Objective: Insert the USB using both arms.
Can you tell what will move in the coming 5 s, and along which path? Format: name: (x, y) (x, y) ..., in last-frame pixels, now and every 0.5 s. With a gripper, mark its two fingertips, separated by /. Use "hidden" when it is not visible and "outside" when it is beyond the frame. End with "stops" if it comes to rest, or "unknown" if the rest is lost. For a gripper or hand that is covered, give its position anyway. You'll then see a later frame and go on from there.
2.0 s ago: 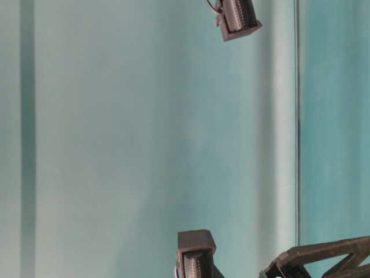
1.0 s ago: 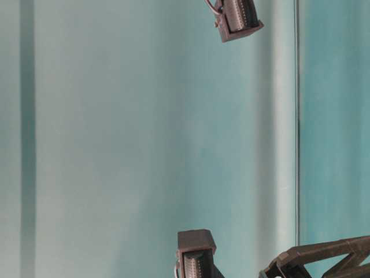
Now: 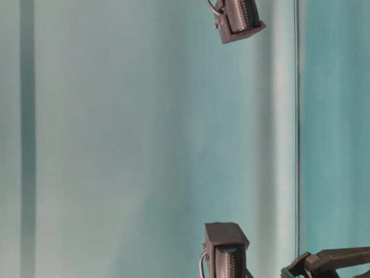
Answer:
black USB male plug with cable: hidden hidden hidden hidden hidden (194, 6) (185, 16) (172, 38) (175, 52) (185, 65) (187, 80)
black USB female socket with cable: hidden hidden hidden hidden hidden (153, 243) (160, 192) (174, 160) (189, 132) (189, 122) (190, 119)
left gripper: outside outside outside outside outside (188, 6)/(203, 3) (178, 19)/(195, 15) (165, 42)/(183, 38) (167, 58)/(186, 53) (177, 71)/(196, 65) (179, 87)/(198, 82)
right gripper: outside outside outside outside outside (138, 234)/(167, 237) (144, 185)/(176, 182) (160, 154)/(189, 153) (175, 125)/(203, 124) (174, 115)/(203, 113) (175, 113)/(204, 112)

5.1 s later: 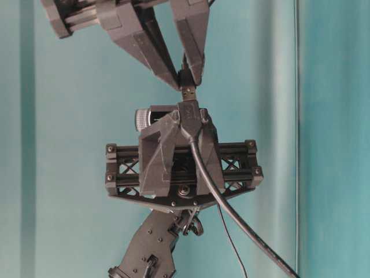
black USB male plug with cable: (187, 83) (191, 85) (192, 84) (193, 81) (193, 80) (194, 79) (200, 79) (204, 79) (205, 78) (209, 77) (214, 73)
black USB female socket with cable: (190, 119) (194, 117) (199, 115) (198, 115) (198, 116) (200, 115) (206, 114) (211, 107) (213, 104) (217, 103) (220, 99)
left gripper: (179, 90)/(198, 85) (183, 92)/(202, 86) (184, 90)/(203, 85) (184, 88)/(204, 83) (185, 87)/(205, 81) (186, 86)/(206, 81) (192, 87)/(212, 81) (195, 88)/(216, 81) (197, 87)/(218, 81) (191, 83)/(218, 79) (171, 73)/(210, 69)
right gripper: (176, 113)/(204, 112) (180, 110)/(209, 110) (184, 108)/(213, 108) (184, 109)/(212, 109) (184, 109)/(212, 109) (186, 108)/(214, 108) (191, 106)/(220, 107) (196, 98)/(224, 98) (197, 92)/(225, 91) (201, 88)/(228, 87) (205, 84)/(232, 83)

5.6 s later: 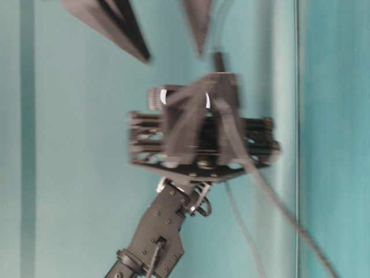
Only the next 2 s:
black USB male plug with cable: (219, 67) (281, 88) (365, 78) hidden hidden
black USB female socket with cable: (224, 94) (288, 114) hidden hidden hidden
right gripper: (211, 80)/(236, 79) (284, 99)/(294, 103) outside outside (309, 90)/(314, 89)

